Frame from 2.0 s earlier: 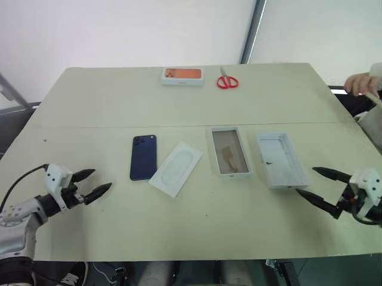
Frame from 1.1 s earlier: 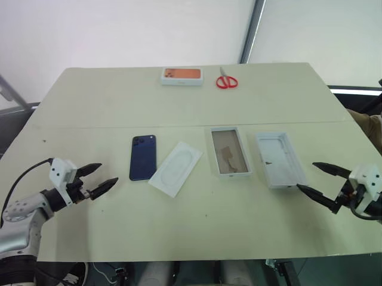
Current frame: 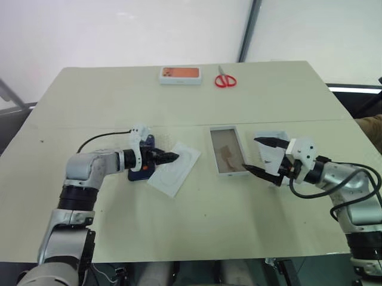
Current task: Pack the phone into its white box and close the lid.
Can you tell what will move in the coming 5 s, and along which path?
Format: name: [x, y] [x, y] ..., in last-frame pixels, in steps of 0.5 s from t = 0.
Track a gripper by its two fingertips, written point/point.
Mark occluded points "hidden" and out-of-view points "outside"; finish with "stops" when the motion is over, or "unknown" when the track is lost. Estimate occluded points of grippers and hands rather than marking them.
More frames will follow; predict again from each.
white insert tray: [175, 169] [175, 169] [186, 177] [188, 178] [189, 170] [184, 149] [184, 132] [193, 138] [201, 158] [207, 160] [210, 160]
white box base with brown interior: [230, 153] [230, 153] [230, 153] [230, 153] [230, 153] [230, 153] [211, 161] [207, 164] stops
left gripper: [177, 155]/[180, 155] [180, 163]/[183, 162] [183, 171]/[186, 170] [181, 176]/[183, 175] [178, 169]/[180, 168] [173, 150]/[174, 150] [172, 134]/[173, 133] [181, 140]/[182, 139] [189, 158]/[190, 158] [195, 159]/[196, 159] [188, 157]/[192, 159]
right gripper: [254, 139]/[241, 165] [254, 138]/[241, 163] [251, 138]/[239, 163] [250, 139]/[237, 164] [243, 147]/[233, 170] [228, 169]/[227, 178] [207, 182]/[205, 186] [213, 164]/[209, 188] [242, 151]/[234, 172] [245, 149]/[236, 170] [236, 151]/[229, 167]

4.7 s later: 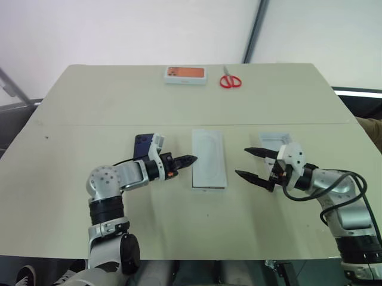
white insert tray: [209, 159] [210, 160] [211, 162] [208, 162] [201, 161] [202, 161] [206, 162] stops
white box base with brown interior: [209, 164] [209, 164] [209, 164] [207, 164] [201, 163] [202, 163] [206, 164] stops
left gripper: [196, 159]/[198, 158] [183, 156]/[188, 160] [169, 154]/[179, 162] [161, 151]/[172, 162] [160, 153]/[171, 164] [160, 154]/[172, 165] [150, 152]/[162, 162] [132, 151]/[140, 154] [129, 155]/[133, 152] [134, 157]/[140, 151] [144, 157]/[151, 152]
right gripper: [244, 150]/[235, 170] [231, 152]/[225, 165] [218, 155]/[215, 159] [206, 160]/[205, 161] [192, 165]/[191, 166] [198, 166]/[196, 167] [198, 158]/[197, 159] [175, 147]/[174, 149] [156, 153]/[156, 155] [160, 156]/[159, 158] [161, 157]/[160, 159]

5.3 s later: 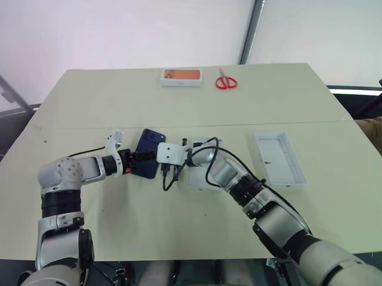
dark blue phone: [148, 154] [146, 154] [147, 153] [141, 145] [149, 142] [153, 143] [158, 143] [168, 148] [178, 156] stops
white insert tray: [206, 162] [206, 162] [206, 162] [206, 162] [206, 162] [202, 162] [195, 163] [189, 164] [184, 164] stops
white box base with brown interior: [206, 164] [206, 164] [206, 164] [206, 164] [206, 164] [202, 164] [195, 165] [189, 165] [184, 166] stops
left gripper: [152, 157]/[158, 154] [154, 164]/[158, 162] [153, 164]/[157, 162] [153, 153]/[156, 151] [160, 153]/[163, 151] [163, 153]/[166, 152] [168, 154]/[171, 152] [177, 160]/[180, 158] [187, 168]/[190, 167] [190, 165]/[197, 159] [189, 168]/[197, 163]
right gripper: [161, 157]/[160, 159] [161, 158]/[160, 160] [162, 157]/[162, 161] [173, 149]/[168, 169] [199, 170]/[198, 190] [200, 181]/[198, 190] [195, 179]/[194, 189] [206, 170]/[203, 185] [214, 160]/[211, 179] [211, 161]/[208, 178] [207, 159]/[203, 177]

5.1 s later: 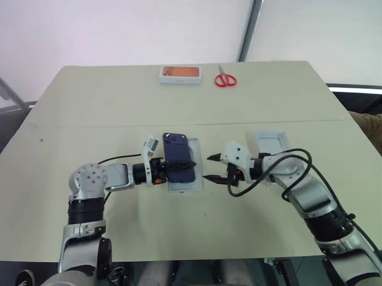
dark blue phone: [179, 158] [183, 160] [186, 162] [186, 163] [186, 164] [200, 167] [226, 171] [241, 174] [239, 174] stops
white box base with brown interior: [184, 166] [185, 166] [186, 166] [186, 166] [187, 166] [201, 168] [226, 172] [242, 175] [239, 175] stops
white box lid with blue phone picture: [281, 160] [281, 160] [281, 160] [281, 160] [281, 160] [285, 162] [290, 164] [290, 164] [288, 162] stops
left gripper: [189, 169]/[196, 164] [185, 170]/[194, 165] [181, 170]/[190, 166] [173, 168]/[179, 166] [166, 167]/[168, 166] [183, 168]/[184, 167] [208, 172]/[210, 171] [221, 175]/[223, 174] [212, 171]/[214, 171] [188, 154]/[193, 161] [176, 148]/[185, 168]
right gripper: [207, 159]/[202, 176] [205, 158]/[201, 176] [204, 159]/[201, 175] [206, 159]/[204, 168] [208, 159]/[207, 162] [219, 164]/[218, 166] [243, 170]/[242, 172] [258, 174]/[257, 175] [258, 174]/[257, 177] [265, 161]/[258, 171] [277, 155]/[263, 166]

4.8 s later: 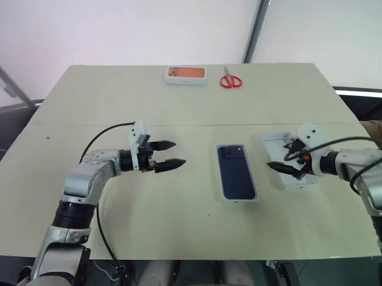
white box lid with blue phone picture: [288, 160] [288, 160] [288, 160] [284, 151] [223, 112] [201, 151] [196, 173] [209, 171] [221, 169] [224, 170] [226, 170]
left gripper: [176, 144]/[186, 161] [177, 154]/[183, 178] [183, 157]/[191, 181] [183, 158]/[190, 181] [174, 139]/[184, 158] [163, 136]/[175, 154] [180, 155]/[186, 166] [199, 158]/[202, 165] [218, 161]/[219, 164] [206, 168]/[208, 169] [205, 175]/[207, 176]
right gripper: [283, 147]/[266, 163] [269, 167]/[258, 171] [272, 172]/[268, 174] [267, 162]/[264, 163] [220, 124]/[217, 123] [201, 162]/[198, 161] [195, 183]/[192, 182] [227, 162]/[219, 163] [259, 141]/[246, 144] [254, 150]/[252, 151] [245, 164]/[244, 166]

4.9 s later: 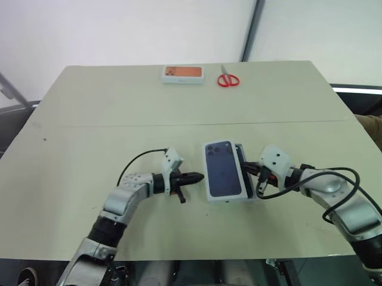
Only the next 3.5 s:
white box lid with blue phone picture: [224, 170] [234, 169] [235, 169] [236, 169] stops
left gripper: [204, 176]/[205, 177] [213, 171]/[214, 172] [214, 172]/[215, 173] [214, 173]/[215, 174] [223, 155]/[224, 156] [229, 154]/[230, 155] [215, 157]/[224, 169] [156, 154]/[167, 170]
right gripper: [244, 164]/[242, 166] [251, 165]/[251, 166] [253, 169]/[252, 170] [254, 172]/[254, 174] [252, 156]/[251, 157] [246, 158]/[245, 160] [242, 161]/[235, 173] [254, 149]/[244, 175]

